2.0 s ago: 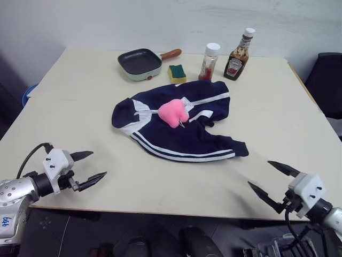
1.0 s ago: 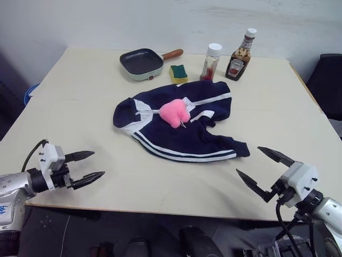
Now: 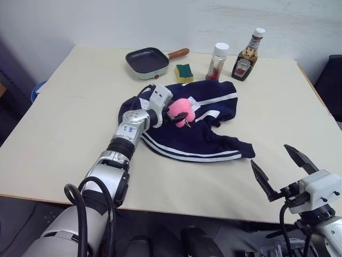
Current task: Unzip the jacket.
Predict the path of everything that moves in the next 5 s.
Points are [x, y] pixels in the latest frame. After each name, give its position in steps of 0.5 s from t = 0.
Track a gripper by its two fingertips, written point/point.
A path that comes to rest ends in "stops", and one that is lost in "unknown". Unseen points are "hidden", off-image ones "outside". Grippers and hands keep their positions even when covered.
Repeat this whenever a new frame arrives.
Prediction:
pink plush toy: [181, 112] [175, 115] [117, 120] [69, 125] [66, 126] [63, 128] [61, 129] [60, 130] stops
navy jacket with white stripes: [185, 122] [188, 122] [190, 123] [191, 123] [187, 123] [186, 122] [177, 131] [169, 141] [162, 147] [167, 147] [171, 147]
plain white hang tag: hidden [188, 117] [190, 118] [190, 118] [187, 118] [186, 117] [176, 126] [165, 135] [158, 142] [163, 141] [169, 139]
printed white paper label: [185, 109] [189, 109] [190, 110] [191, 111] [188, 111] [186, 110] [177, 119] [166, 129] [159, 135] [163, 134] [168, 133]
left gripper: [177, 105]/[188, 114] [168, 113]/[173, 117] [104, 115]/[115, 117] [48, 115]/[68, 117] [114, 124]/[121, 147] [153, 139]/[154, 144] [137, 148]/[138, 155] [118, 157]/[118, 168] [110, 161]/[109, 177] [124, 158]/[124, 176] [138, 154]/[139, 175]
right gripper: [284, 145]/[251, 160] [283, 143]/[249, 159] [255, 142]/[229, 163] [234, 141]/[214, 166] [252, 147]/[236, 171] [240, 145]/[237, 153] [242, 154]/[239, 167] [244, 163]/[241, 183] [243, 153]/[237, 173] [237, 142]/[233, 157] [231, 132]/[230, 140]

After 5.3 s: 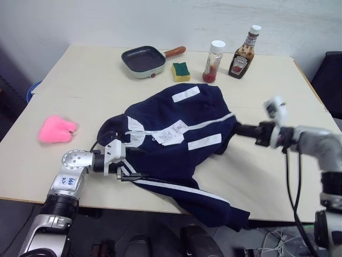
pink plush toy: [57, 130] [58, 130] [58, 130] [61, 128] [65, 126] [66, 126] [63, 126] [63, 125] [64, 125] [64, 125] [68, 126]
navy jacket with white stripes: [174, 147] [173, 146] [172, 146] [175, 149] [183, 155] [189, 160] stops
plain white hang tag: [173, 139] [173, 139] [173, 139] [174, 141] [180, 149] [186, 159] [186, 159] [182, 157] [177, 155] [174, 153] [201, 150]
printed white paper label: [170, 132] [171, 132] [170, 132] [173, 133] [179, 141] [186, 150] [186, 150] [183, 148] [181, 145] [179, 143] [178, 135]
left gripper: [147, 152]/[149, 175] [143, 155]/[145, 179] [144, 155]/[146, 178] [146, 154]/[147, 177] [144, 155]/[145, 178] [144, 146]/[145, 169] [158, 131]/[159, 153] [160, 134]/[160, 155] [162, 137]/[162, 157] [164, 137]/[164, 156] [163, 135]/[164, 155]
right gripper: [227, 125]/[227, 129] [231, 147]/[223, 162] [224, 154]/[217, 167] [220, 164]/[217, 169] [239, 182]/[237, 186] [251, 179]/[247, 192] [224, 143]/[217, 162] [205, 146]/[201, 158] [186, 148]/[184, 155] [172, 151]/[172, 153] [200, 148]/[200, 150]

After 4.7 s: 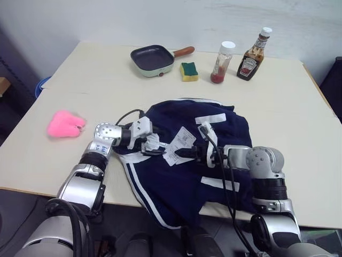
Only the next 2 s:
pink plush toy: [65, 124] [71, 127] [72, 127] [72, 130] [73, 131]
plain white hang tag: [176, 154] [218, 148] [253, 143] [311, 139] [331, 134]
printed white paper label: [181, 143] [177, 130] [217, 135] [259, 133] [274, 133]
left gripper: [165, 132]/[166, 152] [161, 137]/[162, 156] [160, 139]/[161, 157] [159, 141]/[159, 160] [159, 142]/[159, 162]
right gripper: [174, 151]/[174, 153] [217, 146]/[217, 147] [252, 141]/[252, 142] [314, 137]/[314, 139] [333, 133]/[333, 135]

